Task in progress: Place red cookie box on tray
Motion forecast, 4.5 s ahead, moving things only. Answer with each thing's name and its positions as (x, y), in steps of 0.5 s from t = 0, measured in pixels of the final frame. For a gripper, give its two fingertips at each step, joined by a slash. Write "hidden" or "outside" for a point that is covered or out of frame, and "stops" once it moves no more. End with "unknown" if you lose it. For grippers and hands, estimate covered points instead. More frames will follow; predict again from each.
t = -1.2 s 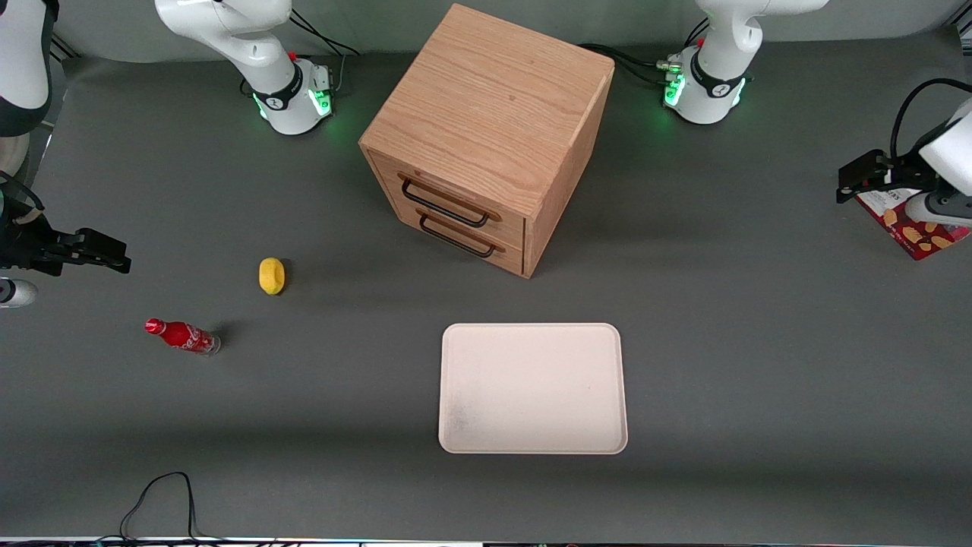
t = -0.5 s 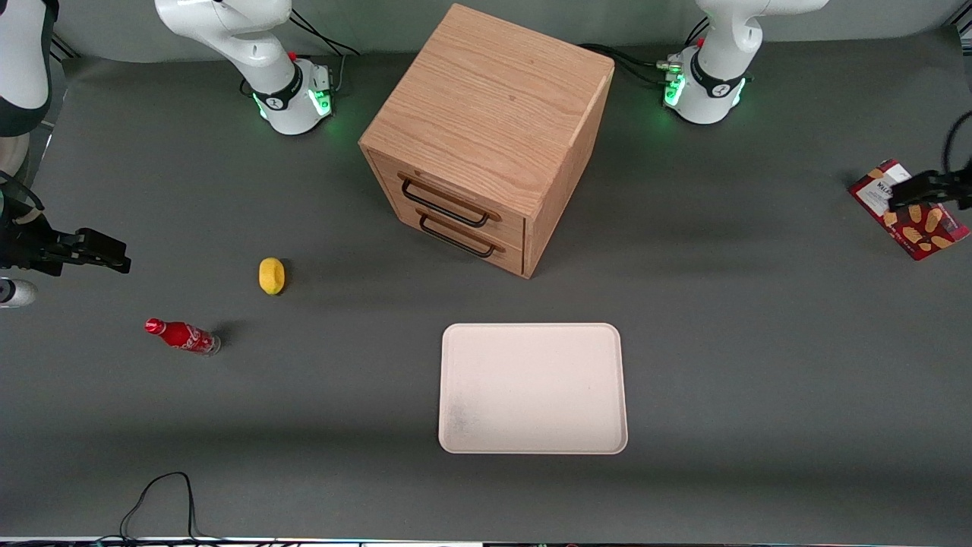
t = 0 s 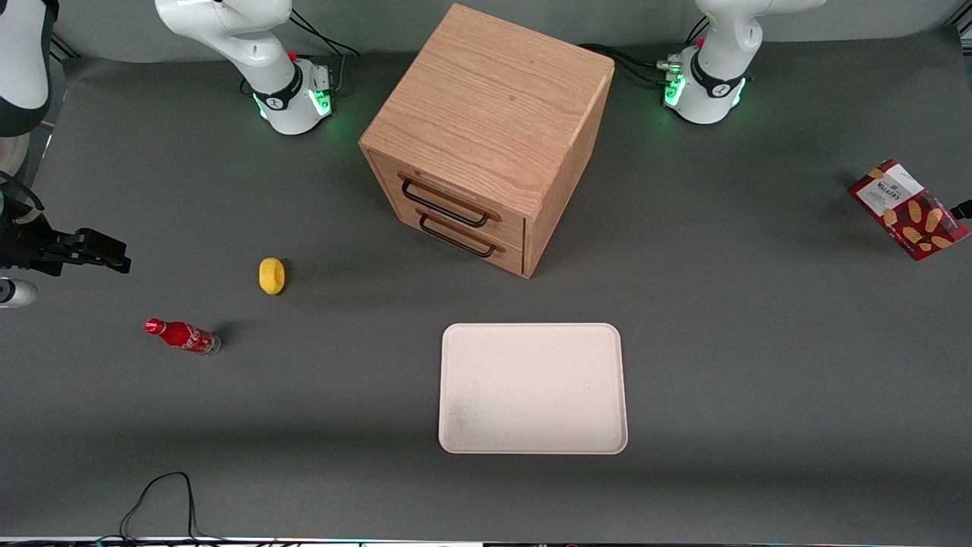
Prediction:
red cookie box: (910, 210) (910, 210) (906, 214) (884, 237) (862, 261) (814, 289) (669, 332) (621, 365) (609, 376) (607, 377)
right gripper: (955, 217)/(951, 210) (930, 216)/(925, 207) (906, 218)/(901, 208) (887, 237)/(884, 226) (867, 257)/(868, 243) (818, 280)/(824, 267) (655, 318)/(675, 313) (605, 355)/(629, 353) (596, 367)/(621, 365) (681, 335)/(690, 323)

